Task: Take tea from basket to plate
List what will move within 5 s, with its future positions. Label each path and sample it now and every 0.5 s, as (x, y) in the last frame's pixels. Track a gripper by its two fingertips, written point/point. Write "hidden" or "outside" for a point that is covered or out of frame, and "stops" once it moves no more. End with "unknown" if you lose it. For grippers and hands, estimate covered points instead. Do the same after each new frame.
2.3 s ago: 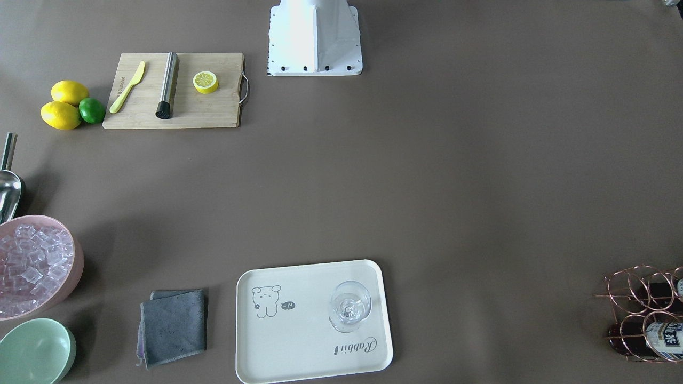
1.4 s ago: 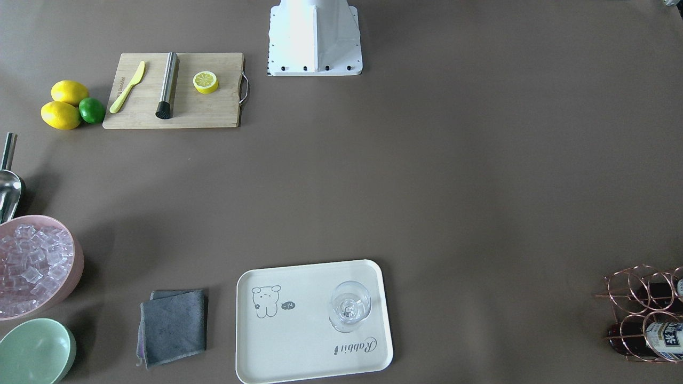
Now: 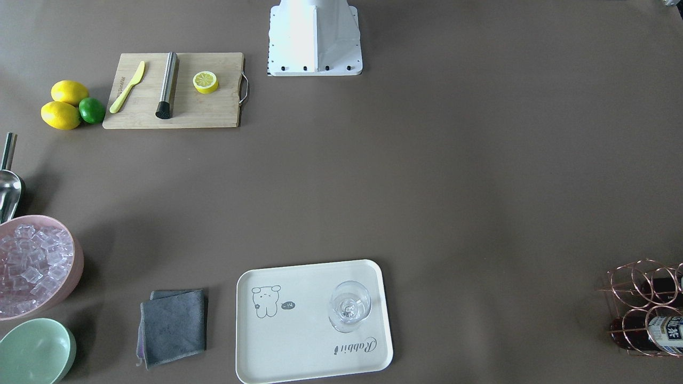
copper wire basket: (676, 307) (614, 245) (553, 184) (436, 162) (365, 156) (360, 157) (351, 161) (341, 166) stops
tea bottle with white cap: (662, 332) (590, 271) (518, 210) (396, 186) (324, 178) (320, 181) (312, 185) (302, 188) (300, 185) (297, 183) (295, 181)
tea bottle with white cap: (681, 286) (620, 223) (558, 159) (440, 140) (367, 137) (360, 139) (350, 143) (341, 148) (339, 146) stops
tea bottle with white cap: hidden hidden (598, 185) (488, 180) (414, 176) (408, 174) (398, 176) (388, 181) (385, 180) stops
robot's left gripper: outside outside (659, 153)/(671, 163) (457, 98)/(462, 108) (385, 86)/(389, 95) (375, 86)/(379, 95) (365, 96)/(368, 105) (357, 101)/(360, 110) (349, 103)/(352, 111) stops
robot's right gripper: outside (49, 171)/(16, 209) (77, 163)/(45, 205) (96, 160)/(68, 203) (108, 151)/(85, 195) (125, 141)/(104, 183) (177, 120)/(161, 159) (209, 104)/(196, 145) (228, 106)/(218, 147) (239, 106)/(230, 147) (257, 106)/(248, 148)

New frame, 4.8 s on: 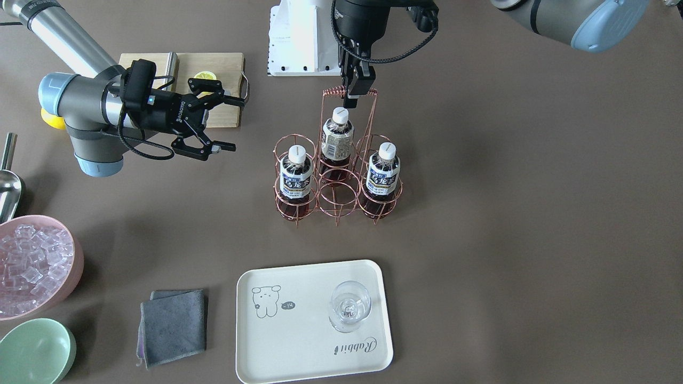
tea bottle with white cap: (296, 181) (295, 181) (295, 181) (295, 181) (295, 181) (295, 181) (295, 183) (295, 188) (288, 183) (277, 172) (259, 181)
robot's right gripper: (246, 105)/(237, 146) (270, 110)/(262, 152) (283, 123)/(274, 160) (299, 124)/(290, 159) (306, 130)/(298, 164) (309, 138)/(302, 166) (305, 154)/(302, 168) (296, 162)/(292, 176) (298, 156)/(293, 171) (298, 140)/(293, 157) (262, 132)/(250, 154)

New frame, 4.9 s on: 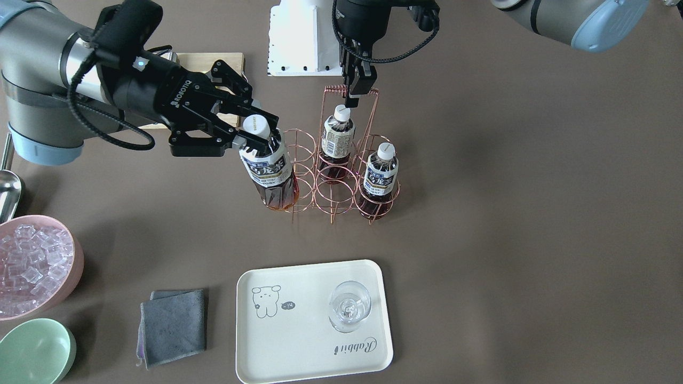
copper wire basket: (336, 166) (341, 161) (349, 157) (398, 166) (446, 175) (515, 205) (594, 246) (673, 287) (680, 289) (679, 289) (675, 290)
tea bottle with white cap: (268, 163) (225, 246) (190, 320) (220, 312) (251, 304) (261, 300) stops
tea bottle with white cap: (336, 141) (341, 134) (349, 129) (398, 136) (446, 144) (515, 174) (596, 217) (676, 261) (682, 263) (680, 264) (676, 264)
tea bottle with white cap: (378, 179) (386, 170) (399, 163) (449, 172) (500, 181) hidden hidden hidden hidden hidden hidden
robot's left gripper: (348, 102)/(351, 110) (354, 102)/(357, 110) (376, 97)/(381, 105) (415, 99)/(421, 108) (483, 116)/(489, 126) (635, 132)/(645, 143) outside outside outside outside outside
robot's right gripper: (276, 126)/(267, 146) (209, 202)/(189, 227) (187, 320)/(162, 341) (245, 311)/(225, 326) (263, 299)/(245, 312) (268, 293)/(250, 306) (266, 293)/(248, 305) (267, 291)/(249, 303) (267, 289)/(250, 302) (275, 280)/(241, 303) (278, 270)/(232, 304)

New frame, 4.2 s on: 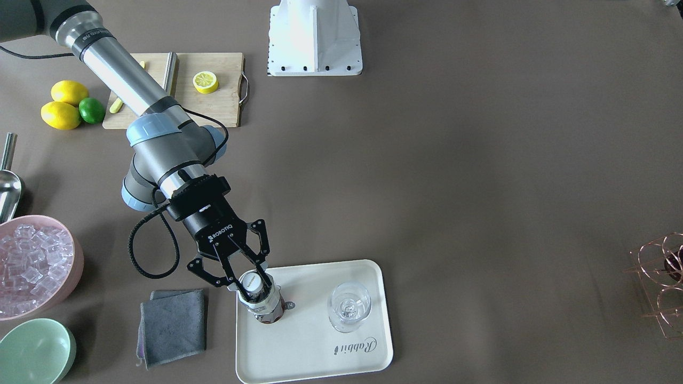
robot's right gripper: (268, 288)/(250, 301) (279, 271)/(233, 303) (274, 269)/(229, 306) (237, 273)/(193, 315) (190, 265)/(148, 301) (167, 235)/(125, 263) (114, 175)/(72, 194) (32, 156)/outside outside outside outside

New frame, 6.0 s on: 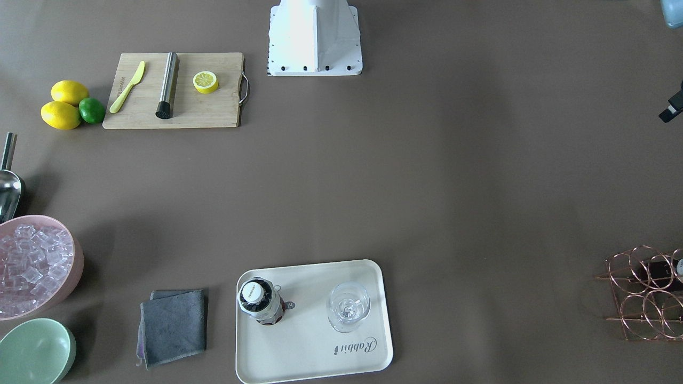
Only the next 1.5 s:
robot's left gripper: outside/(665, 119) outside/(665, 120) outside/(675, 118) outside/(682, 111)

